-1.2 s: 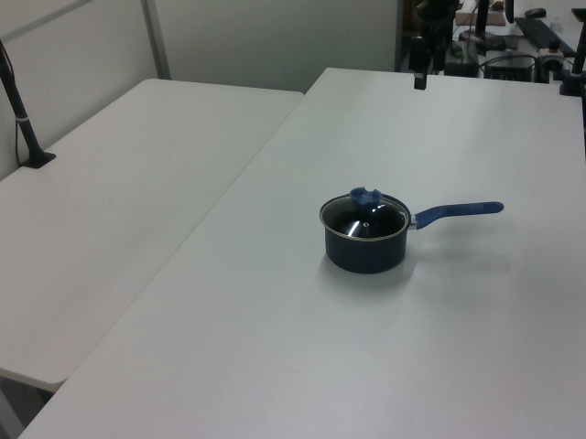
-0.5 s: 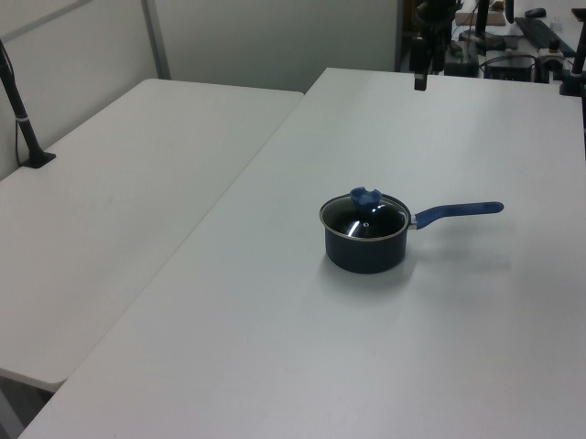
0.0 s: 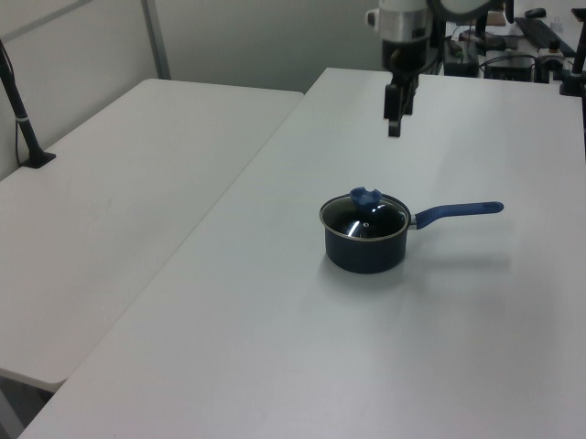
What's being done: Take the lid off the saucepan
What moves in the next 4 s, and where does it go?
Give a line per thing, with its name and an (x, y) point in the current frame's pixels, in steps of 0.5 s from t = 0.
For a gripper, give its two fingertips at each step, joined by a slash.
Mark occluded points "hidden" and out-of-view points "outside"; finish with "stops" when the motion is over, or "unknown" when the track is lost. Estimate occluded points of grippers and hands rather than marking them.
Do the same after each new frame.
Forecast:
glass lid with blue knob: (365, 216) (365, 216) (365, 216) (365, 216) (367, 209) (383, 179) (402, 170) (408, 181) (407, 183)
gripper: (409, 114)/(397, 134) (380, 165)/(371, 187) (371, 186)/(361, 208) (370, 194)/(361, 213) (368, 194)/(361, 209) (383, 159)/(377, 171) (411, 155)/(408, 168) (412, 160)/(408, 175) (407, 137)/(398, 158)

